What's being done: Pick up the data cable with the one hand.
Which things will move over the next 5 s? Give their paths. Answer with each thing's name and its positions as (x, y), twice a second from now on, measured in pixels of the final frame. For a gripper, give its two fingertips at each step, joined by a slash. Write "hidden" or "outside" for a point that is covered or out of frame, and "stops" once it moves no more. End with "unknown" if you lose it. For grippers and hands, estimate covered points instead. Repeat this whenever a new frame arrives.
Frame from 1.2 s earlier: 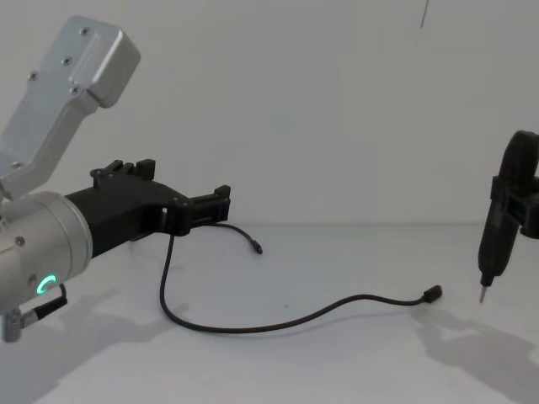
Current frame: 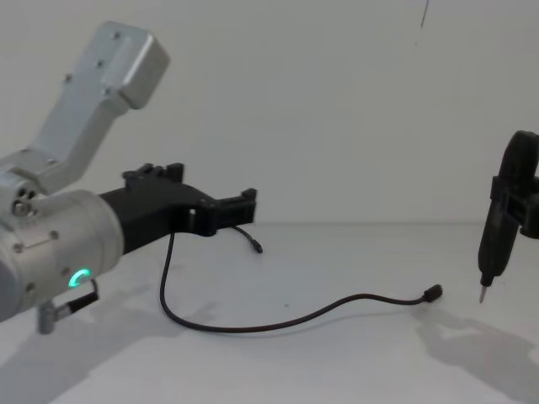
black data cable: (269, 291) (269, 291) (269, 291) (269, 291) (269, 291) (269, 291) (269, 291) (269, 291) (267, 290) (259, 278) (240, 267)
left gripper: (251, 205)/(177, 174) (282, 229)/(214, 197) (313, 253)/(251, 219) (344, 277)/(288, 242) (357, 289)/(303, 253) (370, 301)/(318, 264) (381, 309)/(332, 274) (379, 307)/(346, 282) (371, 300)/(358, 289) (359, 274)/(354, 270) (331, 253)/(326, 248)

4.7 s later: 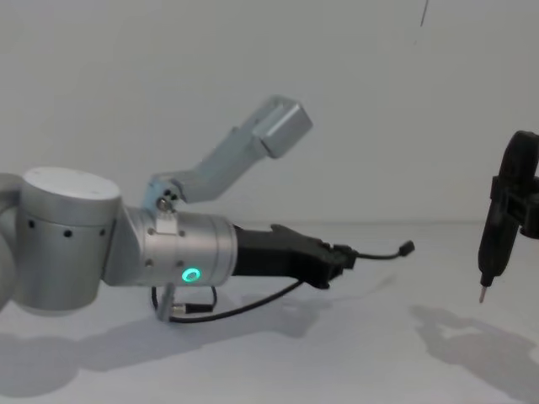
black data cable: (254, 271) (230, 264) (206, 257) (203, 263) (213, 268) stops
black test pen: (508, 209) (508, 209) (508, 209) (508, 209) (508, 209) (492, 170) (473, 156) (454, 142) (441, 144) (432, 148) (429, 149)
left gripper: (353, 259)/(348, 255) (317, 248)/(312, 243) (280, 237)/(276, 231) (281, 247)/(277, 241) (294, 253)/(290, 247) (298, 255)/(294, 248) stops
right gripper: (496, 189)/(513, 186) (496, 189)/(513, 186) (496, 189)/(513, 186) (496, 189)/(513, 186) (496, 189)/(513, 185) (480, 150)/(498, 149) (462, 135)/(480, 135) (444, 119)/(462, 121) (431, 121)/(449, 123) (422, 126)/(440, 128) (419, 127)/(436, 129)

